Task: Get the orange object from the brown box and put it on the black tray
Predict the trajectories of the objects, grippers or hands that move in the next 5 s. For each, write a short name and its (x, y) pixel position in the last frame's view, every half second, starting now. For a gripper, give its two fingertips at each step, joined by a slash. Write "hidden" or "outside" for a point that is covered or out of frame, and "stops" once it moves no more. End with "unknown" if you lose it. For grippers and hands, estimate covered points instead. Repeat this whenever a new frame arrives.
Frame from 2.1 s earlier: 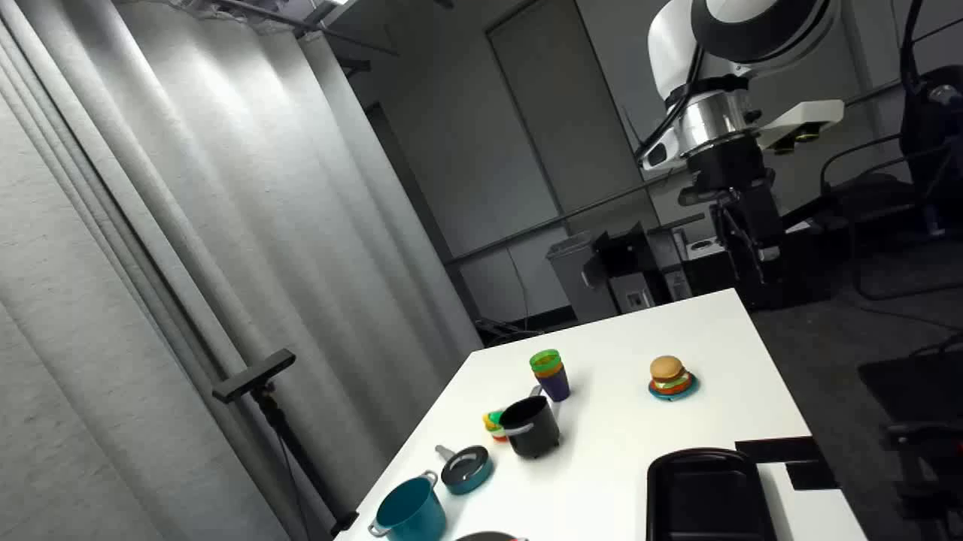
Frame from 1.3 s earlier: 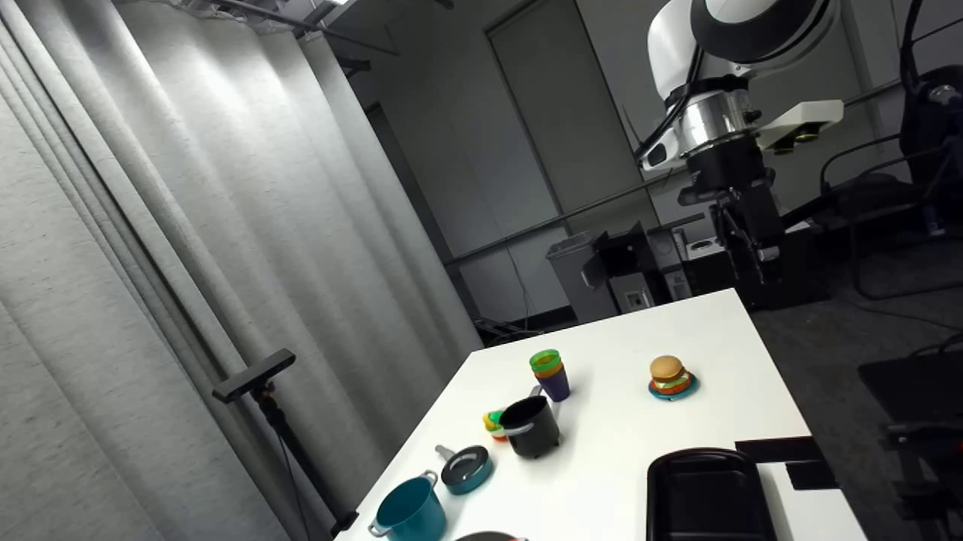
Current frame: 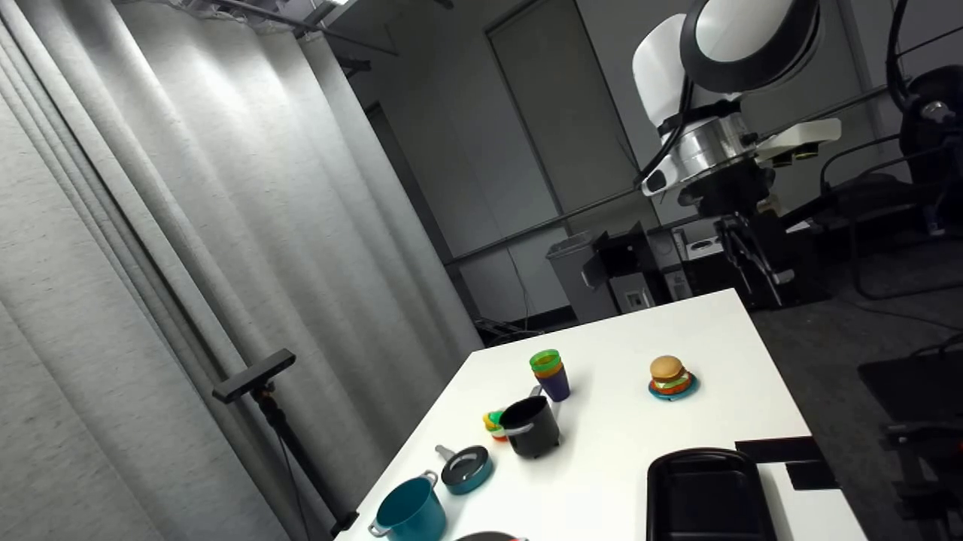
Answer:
gripper: (763, 288)/(792, 300) (771, 314)/(812, 333) (738, 346)/(786, 373) (741, 389)/(804, 423) (755, 427)/(836, 462) (728, 469)/(814, 507) (689, 510)/outside outside outside outside outside

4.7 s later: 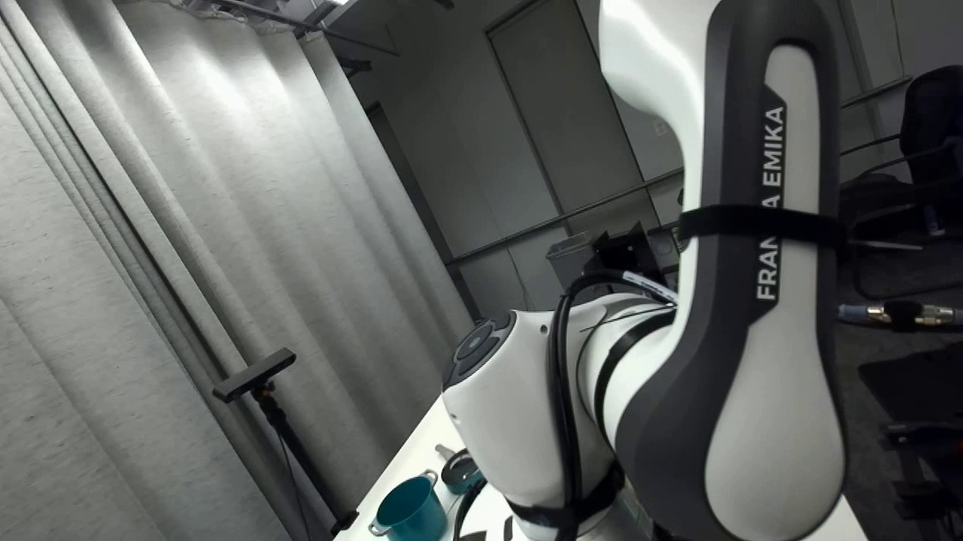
gripper: outside outside outside outside outside outside outside outside (588, 533)/outside (606, 535)/outside (617, 502)/(626, 514)

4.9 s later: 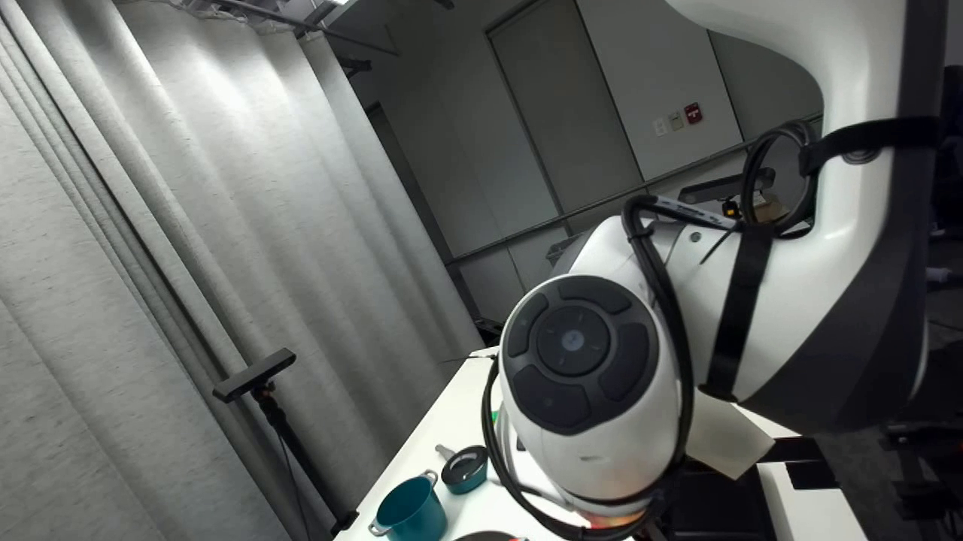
gripper: (615, 505)/(624, 517) (627, 489)/(637, 500) (646, 482)/(655, 493) (656, 474)/(664, 486) (661, 460)/(670, 472) (667, 451)/(676, 463) (662, 440)/(685, 470) (648, 416)/(701, 488) (647, 414)/(705, 492) (653, 416)/(711, 496) (677, 405)/(729, 480)

